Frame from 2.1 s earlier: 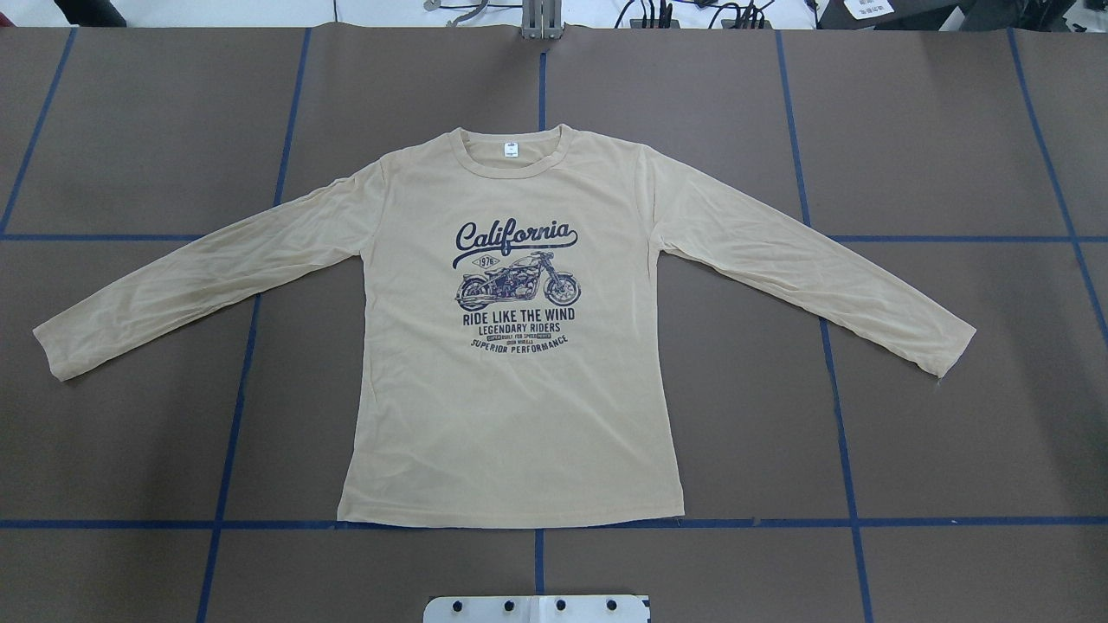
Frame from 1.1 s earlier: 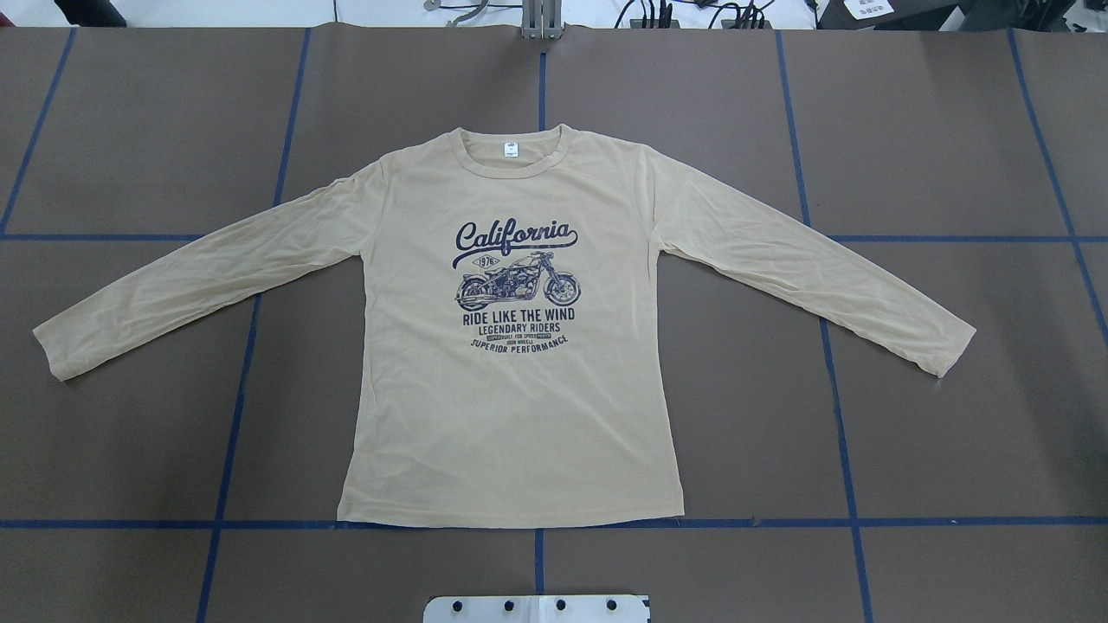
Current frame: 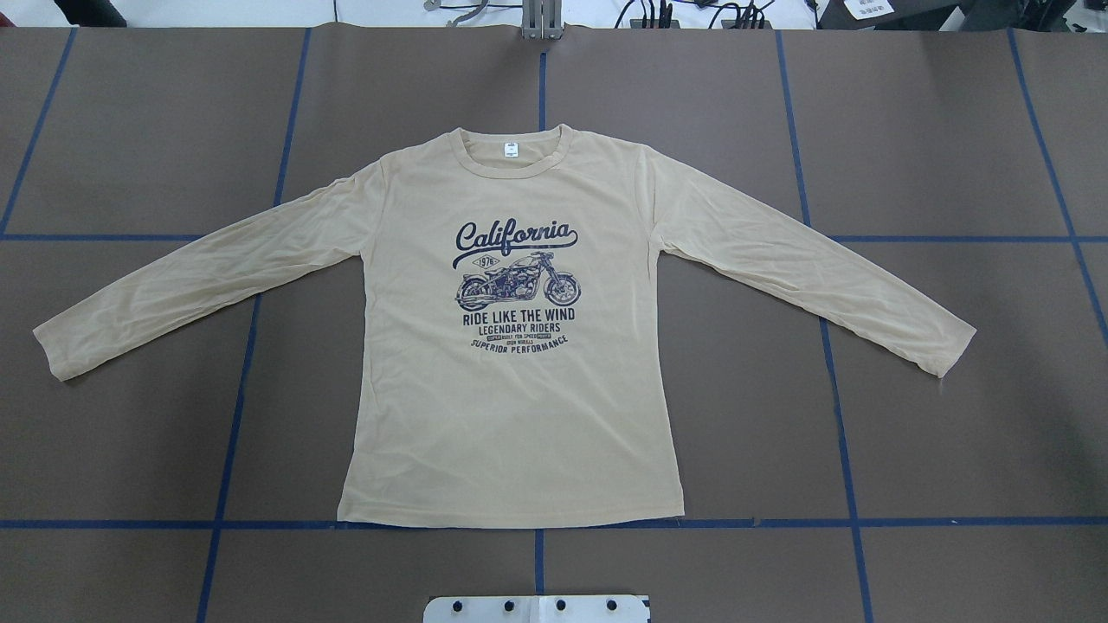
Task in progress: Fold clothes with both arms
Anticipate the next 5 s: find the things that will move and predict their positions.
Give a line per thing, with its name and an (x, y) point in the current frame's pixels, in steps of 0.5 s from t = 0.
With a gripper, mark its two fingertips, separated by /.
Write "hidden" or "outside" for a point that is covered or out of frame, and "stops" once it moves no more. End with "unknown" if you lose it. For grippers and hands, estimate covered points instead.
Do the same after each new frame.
beige long-sleeve shirt: (507, 318) (507, 318) (507, 318) (507, 318) (507, 318) (507, 318) (507, 318) (504, 317) (497, 317) (487, 318) (476, 320)
robot's right gripper: outside (990, 228)/(1053, 220) (972, 291)/(1025, 289) (962, 310)/(1009, 307) (948, 330)/(987, 325) (950, 336)/(982, 332) (962, 333)/(963, 333) (936, 309)/(937, 309) (802, 232)/(803, 232) (613, 167)/(614, 167) (436, 141)/(437, 141)

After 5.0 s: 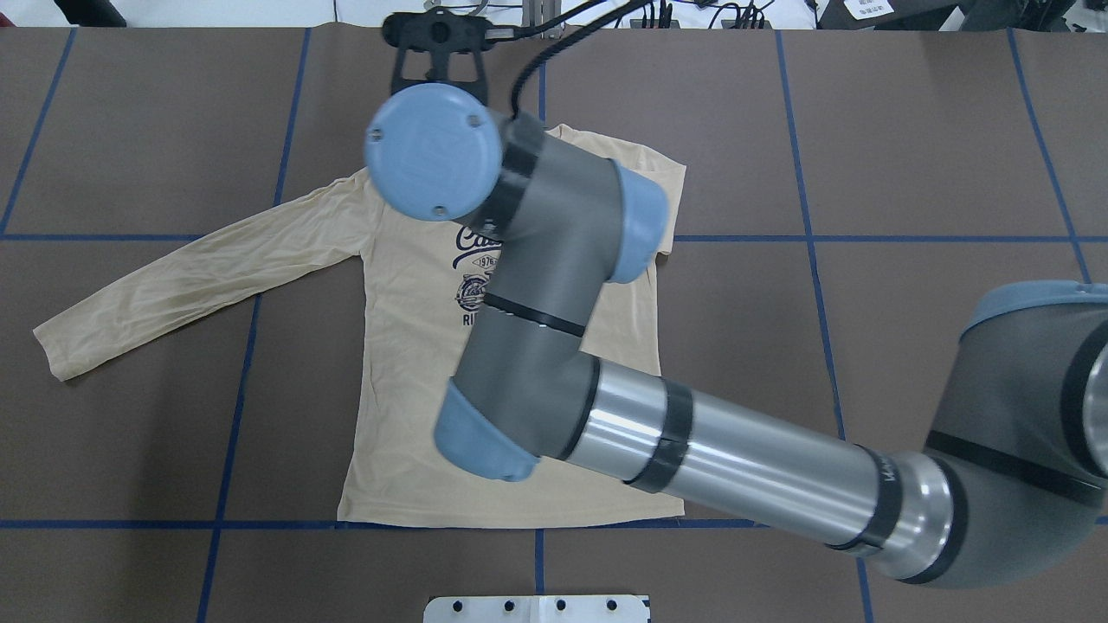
robot's left gripper: outside outside outside outside outside outside outside (9, 321)/(63, 347) (43, 343)/(87, 367) (49, 350)/(80, 366) (46, 354)/(76, 370)
robot's right gripper: (442, 141)/(444, 141) (354, 154)/(355, 154) (298, 159)/(336, 164) (251, 132)/(332, 147) (391, 142)/(471, 152) (639, 167)/(717, 157) (845, 197)/(916, 176) (950, 219)/(1015, 197) stops

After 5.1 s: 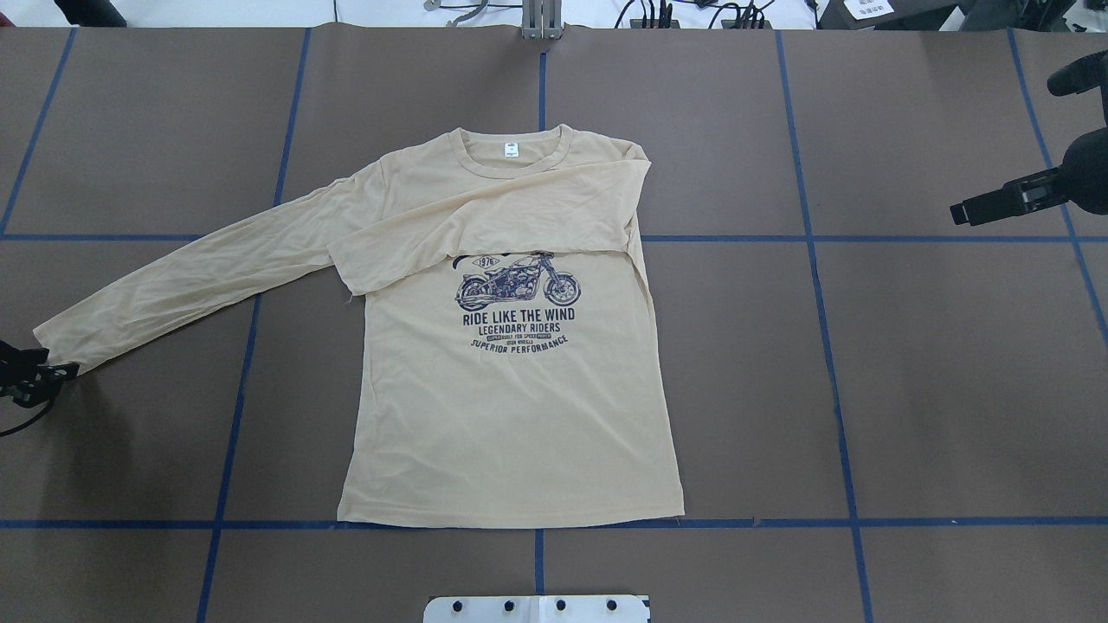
beige long-sleeve shirt: (473, 322) (473, 322) (476, 322) (483, 322) (493, 322) (500, 324) stops
robot's left gripper: (47, 355)/(76, 370) (59, 360)/(69, 366) (78, 354)/(79, 355) (175, 246)/(176, 246) (301, 149)/(301, 150) (408, 102)/(408, 103) (538, 133)/(539, 133) (623, 190)/(625, 191) (614, 181)/(654, 185) (452, 213)/(512, 238) (296, 298)/(359, 316)
robot's right gripper: (955, 216)/(1020, 194) (954, 215)/(1019, 194) (952, 214)/(1018, 193) (952, 213)/(1017, 193) (951, 212)/(1017, 192) (949, 210)/(1015, 190) (948, 209)/(1014, 189) (947, 208)/(1013, 188) (937, 201)/(1003, 183) (782, 209)/(850, 205) (642, 344)/(716, 345)

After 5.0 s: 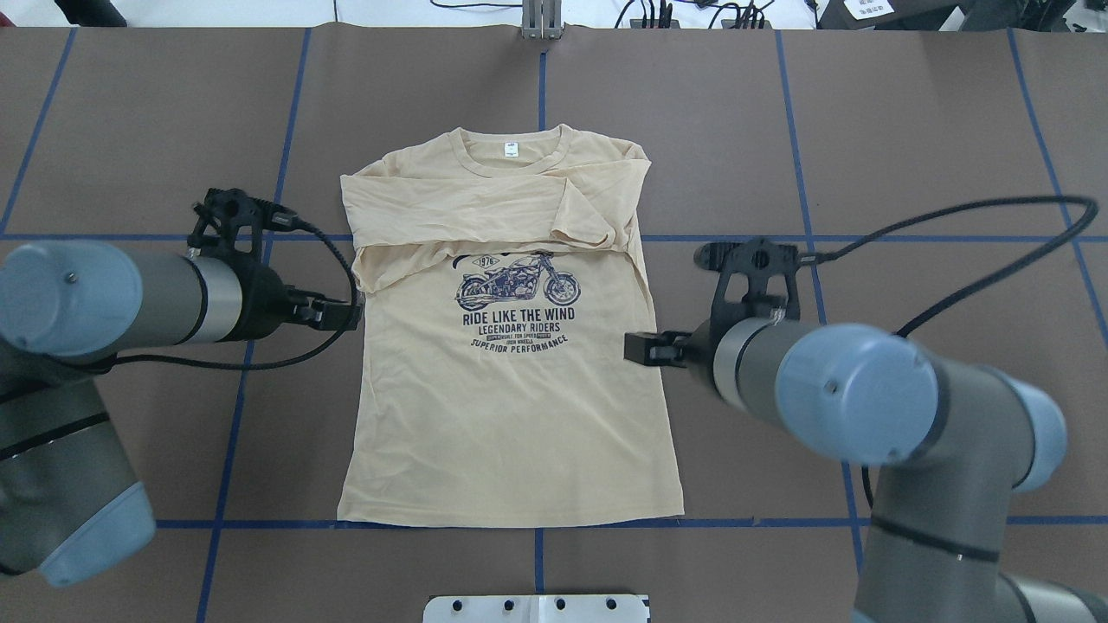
robot's left gripper: (299, 294)/(361, 312) (286, 416)/(348, 425) (319, 479)/(382, 484) (352, 505)/(390, 508) (347, 503)/(384, 506) (343, 503)/(380, 507) (338, 504)/(373, 507) (354, 506)/(362, 507) (362, 506)/(364, 506) stops
robot's right gripper: (645, 338)/(719, 339) (627, 436)/(701, 435) (633, 443)/(706, 442) (631, 443)/(705, 442) (629, 444)/(702, 443) (629, 445)/(702, 443) (629, 445)/(702, 443) (629, 445)/(702, 443) (629, 447)/(699, 446) (641, 464)/(702, 461) (667, 486)/(698, 485)

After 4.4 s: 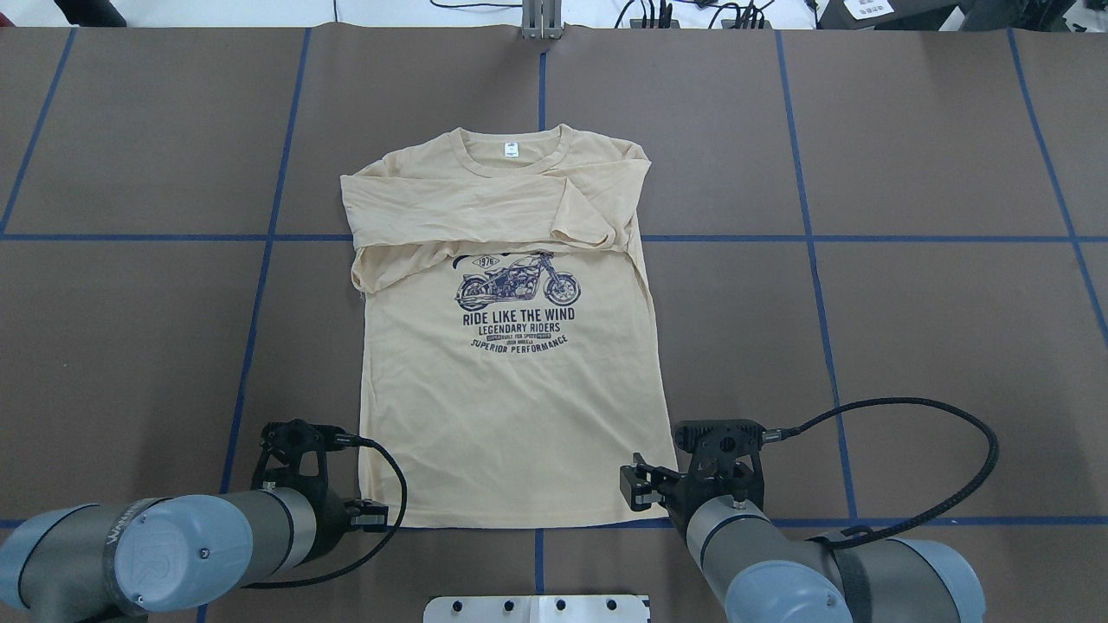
beige long-sleeve shirt: (507, 327) (507, 327) (507, 327) (507, 327) (507, 327) (507, 327) (507, 327) (507, 327) (507, 338) (507, 376) (505, 420)
robot's left gripper: (366, 506)/(367, 506) (366, 507)/(368, 507) (366, 509)/(367, 509) (366, 510)/(367, 510) (366, 510)/(367, 510) (365, 509)/(366, 510) (366, 509)/(367, 509) (368, 510)/(370, 510) (366, 513)/(368, 513) (325, 571)/(327, 571) (336, 543)/(338, 543)
robot's right gripper: (636, 460)/(700, 458) (666, 483)/(697, 482) (675, 494)/(700, 493) (671, 512)/(697, 512) (670, 522)/(696, 522) (673, 519)/(692, 519) (668, 513)/(684, 513) (674, 506)/(678, 506) (671, 490)/(672, 490) (709, 552)/(711, 552) (687, 518)/(689, 518)

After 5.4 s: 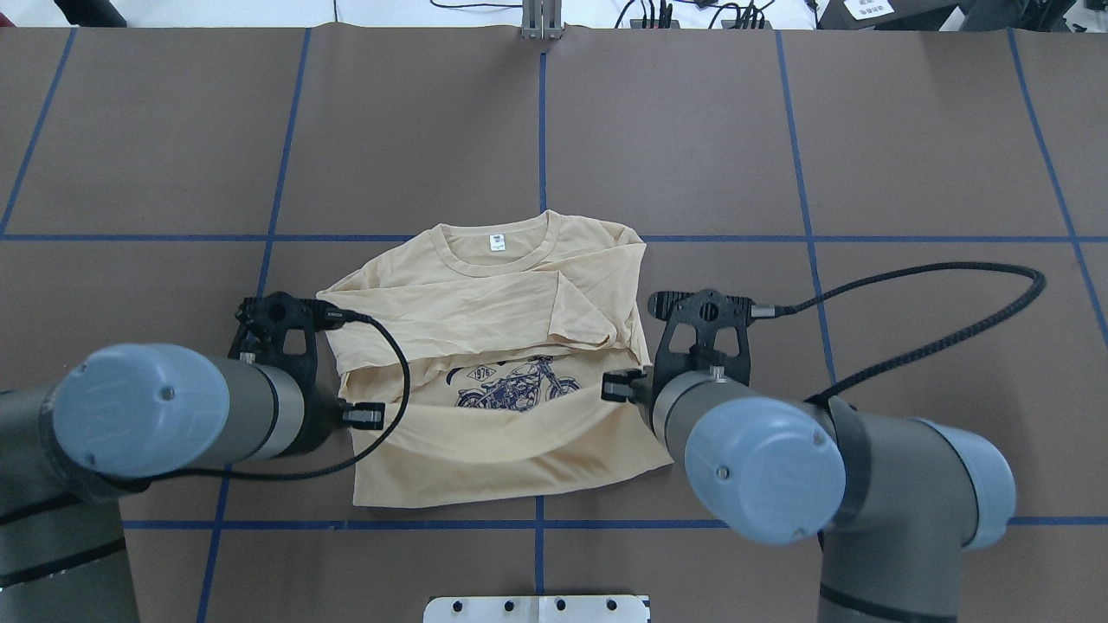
beige long-sleeve shirt: (497, 363) (497, 336) (497, 327) (496, 324) (494, 321) (489, 318) stops
robot's left gripper: (356, 417)/(358, 417) (337, 318)/(339, 318) (329, 287)/(331, 287) (347, 258)/(348, 258) (342, 248)/(344, 248) (337, 240)/(339, 240) (325, 225)/(345, 228) (297, 227)/(359, 241) (298, 323)/(356, 329) (341, 387)/(382, 390) (362, 394)/(365, 394)
robot's right gripper: (648, 380)/(649, 380) (645, 287)/(646, 287) (641, 249)/(642, 249) (623, 228)/(624, 228) (620, 227)/(621, 227) (628, 218)/(629, 218) (624, 212)/(642, 215) (624, 200)/(686, 204) (679, 207)/(745, 205) stops

